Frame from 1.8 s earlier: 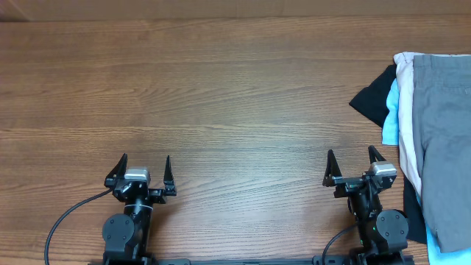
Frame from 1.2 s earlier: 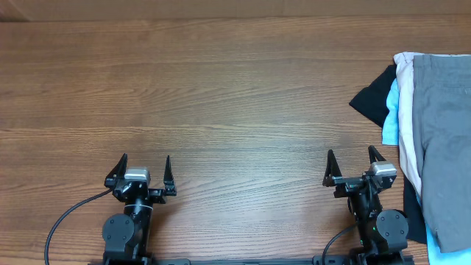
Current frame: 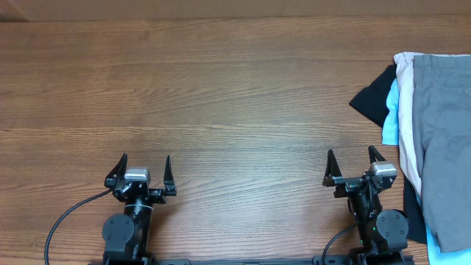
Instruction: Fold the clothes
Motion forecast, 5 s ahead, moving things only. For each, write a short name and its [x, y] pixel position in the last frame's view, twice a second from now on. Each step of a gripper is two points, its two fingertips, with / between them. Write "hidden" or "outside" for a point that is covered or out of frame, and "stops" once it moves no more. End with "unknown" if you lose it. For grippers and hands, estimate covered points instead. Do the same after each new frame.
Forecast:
robot's right gripper: [330, 151]/[369, 147] [330, 151]/[369, 147] [330, 151]/[369, 147] [333, 149]/[371, 146] [354, 151]/[395, 146] [383, 83]/[437, 89] [408, 17]/[457, 29] [406, 42]/[443, 51] [408, 54]/[439, 59] [411, 63]/[441, 67] [422, 63]/[452, 67]

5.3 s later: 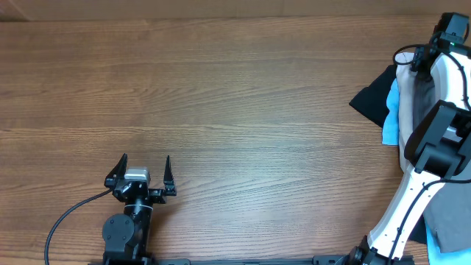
grey shorts: [453, 150] [453, 150] [453, 150] [453, 150] [453, 150] [453, 150] [453, 148] [428, 135] [302, 110] [251, 109] [236, 114]
robot's right gripper: [426, 64]/[457, 68] [412, 68]/[446, 71] [419, 69]/[444, 70] [420, 67]/[443, 66] [412, 70]/[435, 68] [426, 68]/[445, 68] [437, 66]/[437, 66] [391, 27]/[391, 27] [221, 46]/[221, 46] [157, 82]/[167, 79] [219, 60]/[251, 59]

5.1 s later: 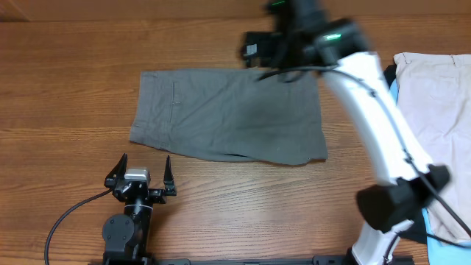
robot's left gripper: [127, 155]/[167, 156] [127, 155]/[167, 156] [127, 155]/[167, 156] [127, 155]/[167, 156] [127, 155]/[167, 156] [128, 152]/[170, 158] [106, 103]/[156, 112] [125, 70]/[161, 69] [129, 68]/[159, 66] [139, 68]/[165, 66] [139, 70]/[163, 68]
robot's right gripper: [248, 54]/[284, 58] [311, 52]/[346, 66] stops

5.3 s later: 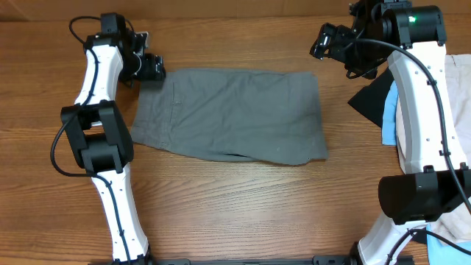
robot's left gripper: [140, 76]/[165, 74] [147, 76]/[158, 76] [147, 64]/[149, 63] [152, 73]/[156, 73] [155, 80]/[169, 79] [156, 76]/[171, 76] [174, 76]/[185, 78] [152, 61]/[170, 63] [131, 69]/[158, 71] [138, 76]/[163, 78] [149, 74]/[167, 76]

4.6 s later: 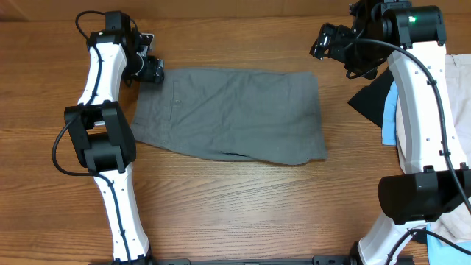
grey shorts: [233, 115] [234, 115] [237, 117] [239, 118] [245, 120] [246, 120] [247, 120] stops
robot's left gripper: [139, 75]/[162, 77] [155, 74]/[166, 75] [165, 78]/[166, 78] [166, 78]/[174, 79] [170, 71]/[178, 72] [175, 71]/[184, 73] [176, 70]/[187, 73] [176, 67]/[188, 70] [180, 64]/[197, 70] [179, 61]/[197, 68] [171, 66]/[188, 72]

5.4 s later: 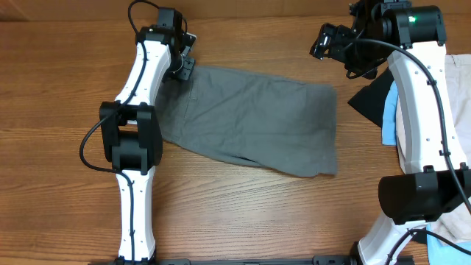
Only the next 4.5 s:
robot's right gripper: [311, 53]/[346, 66] [311, 53]/[346, 67] [311, 50]/[346, 64] [318, 67]/[355, 69] [331, 75]/[356, 72] [315, 85]/[332, 81] [311, 86]/[320, 84] [312, 92]/[321, 91] [311, 91]/[324, 90] [314, 85]/[330, 87]

